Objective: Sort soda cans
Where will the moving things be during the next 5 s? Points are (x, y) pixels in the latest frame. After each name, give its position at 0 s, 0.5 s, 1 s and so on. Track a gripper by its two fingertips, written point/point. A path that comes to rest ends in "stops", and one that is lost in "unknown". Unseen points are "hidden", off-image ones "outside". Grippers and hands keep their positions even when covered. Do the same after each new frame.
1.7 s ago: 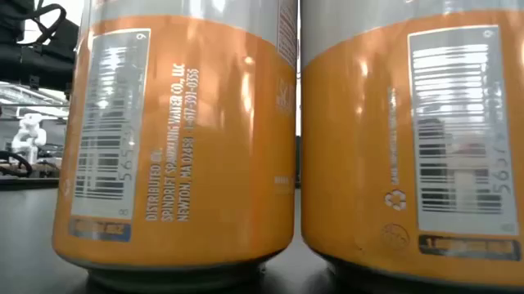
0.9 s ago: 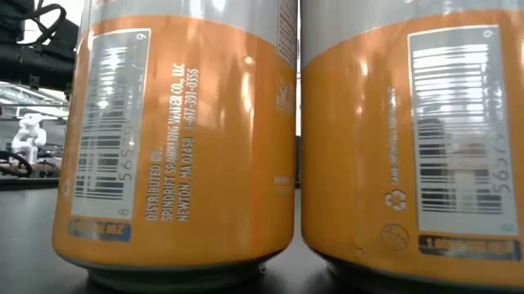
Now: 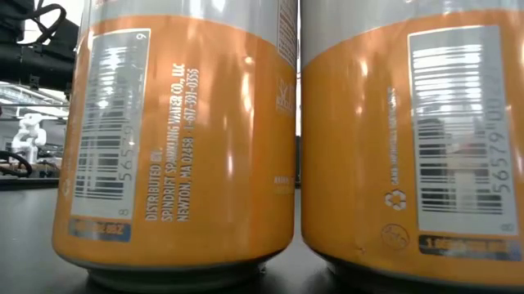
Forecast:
robot's right gripper: (410, 57)/(400, 78) (410, 57)/(400, 78) (410, 57)/(400, 78) (410, 57)/(400, 78) (410, 57)/(400, 78) (410, 57)/(400, 78) (410, 57)/(400, 78) (410, 57)/(400, 78) (410, 54)/(400, 78) (410, 52)/(400, 77) (407, 37)/(401, 66)

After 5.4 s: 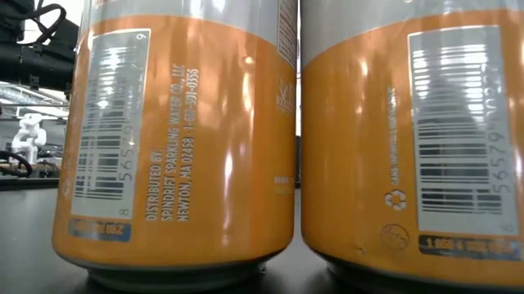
robot's right gripper: (398, 47)/(399, 74) (363, 37)/(373, 60) (339, 66)/(358, 81) (339, 120)/(366, 125) (343, 160)/(370, 159) (357, 162)/(361, 163) (334, 140)/(334, 140) (308, 115)/(309, 115) (279, 123)/(279, 123) (259, 127)/(259, 127) (254, 155)/(254, 155)

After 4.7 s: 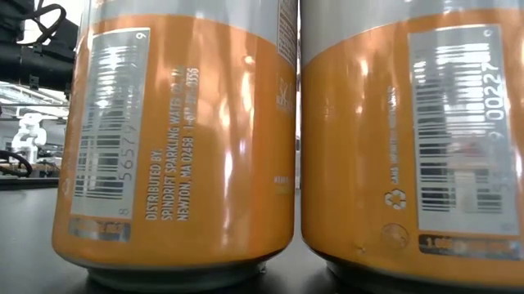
robot's right gripper: (253, 137)/(253, 137) (245, 153)/(249, 154) (237, 141)/(251, 142) (258, 90)/(272, 91) (287, 60)/(301, 60) (357, 71)/(371, 70) (437, 90)/(453, 92) (479, 119)/(497, 118) (497, 144)/(498, 144) (410, 145)/(411, 145) (362, 150)/(362, 150)

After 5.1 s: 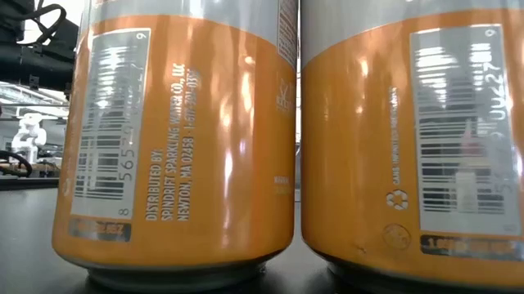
robot's left gripper: (131, 90)/(140, 82) (131, 90)/(140, 82) (131, 90)/(140, 82) (131, 90)/(140, 82) (132, 90)/(140, 82) (132, 90)/(140, 82) (134, 85)/(140, 72) (132, 76)/(142, 63) (137, 100)/(151, 96) (111, 124)/(131, 124) (111, 144)/(132, 144)
robot's right gripper: (352, 150)/(352, 150) (337, 137)/(338, 137) (338, 137)/(339, 137) (338, 137)/(339, 137) (336, 137)/(338, 137) (327, 127)/(344, 129) (336, 58)/(353, 66) (367, 38)/(384, 50) (376, 15)/(392, 30) (395, 1)/(409, 18) (396, 1)/(408, 18)

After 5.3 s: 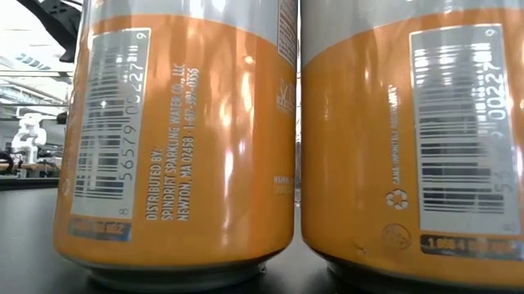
clear plastic bin: hidden hidden hidden hidden (79, 143) (62, 140) (64, 137) (64, 142) stops
robot's left gripper: (104, 153)/(126, 154) (111, 155)/(114, 156) (113, 158)/(113, 158) (96, 151)/(96, 151) (84, 150)/(84, 150) (79, 142)/(81, 141) (82, 138)/(84, 137) (82, 147)/(84, 146) (77, 148)/(88, 146) (89, 117)/(101, 113) (112, 55)/(118, 43)
robot's right gripper: (400, 4)/(412, 21) (400, 5)/(411, 21) (400, 4)/(411, 20) (406, 12)/(416, 25) outside/(448, 10) outside outside (487, 8)/(487, 27) (497, 4)/(495, 24) (502, 6)/(500, 26) outside/(520, 28)

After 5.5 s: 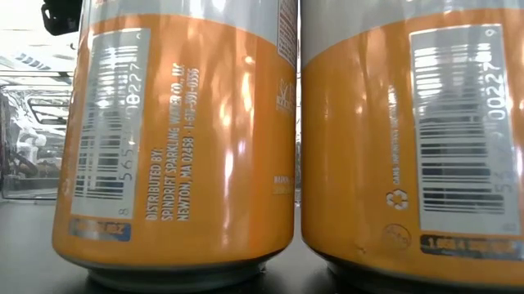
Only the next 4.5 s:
robot's left gripper: (114, 29)/(114, 13) (114, 29)/(114, 13) (117, 28)/(117, 12) (119, 30)/(120, 15) (115, 44)/outside (116, 45)/outside (107, 6)/outside outside outside outside
robot's right gripper: outside/(519, 27) outside/(518, 27) outside/(517, 27) outside/(518, 24) outside/(519, 21) outside/(521, 18) outside/(520, 17) outside/(520, 17) outside outside

